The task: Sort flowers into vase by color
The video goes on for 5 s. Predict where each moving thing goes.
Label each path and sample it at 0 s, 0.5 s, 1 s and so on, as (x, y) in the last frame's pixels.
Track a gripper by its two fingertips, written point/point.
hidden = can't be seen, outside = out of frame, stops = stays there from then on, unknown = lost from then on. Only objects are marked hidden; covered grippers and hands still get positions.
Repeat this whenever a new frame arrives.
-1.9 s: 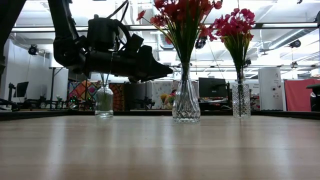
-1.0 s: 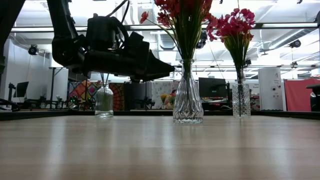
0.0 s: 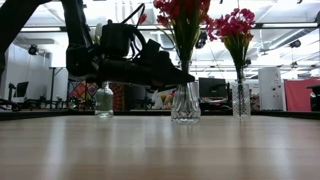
tapered ribbed glass vase: (186, 94) (183, 94) (183, 94) (182, 94) (181, 94) (181, 94) stops
red flower bouquet: (183, 30) (181, 30) (179, 30) (179, 30) stops
robot's left gripper: (186, 82)/(193, 78) (187, 79)/(190, 78) (187, 81)/(190, 80) (185, 84)/(189, 82) (183, 89)/(189, 86) (183, 91)/(189, 88) (181, 94)/(189, 91) (174, 96)/(181, 94) (172, 96)/(178, 95) (151, 82)/(154, 79) (160, 11)/(168, 4)
robot's right gripper: outside outside outside outside outside outside outside/(169, 0) outside outside outside outside

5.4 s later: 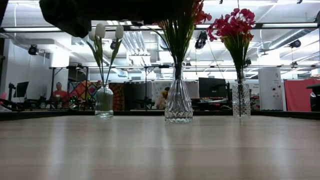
robot's left gripper: (177, 9)/(188, 5) (179, 15)/(184, 13) (181, 18)/(181, 18) (181, 24)/(181, 24) (180, 24)/(183, 24) (173, 20)/(182, 20) (163, 4)/(172, 4) outside outside (60, 18)/(59, 18) (65, 31)/(65, 31)

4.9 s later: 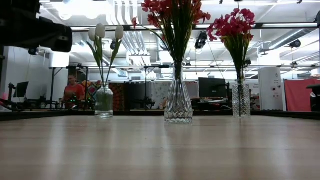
robot's left gripper: (61, 29)/(61, 29) (77, 46)/(77, 46) (89, 61)/(89, 61) (89, 70)/(89, 70) (89, 74)/(89, 74) stops
robot's right gripper: outside outside outside (255, 21)/(250, 26) (250, 46)/(247, 48) stops

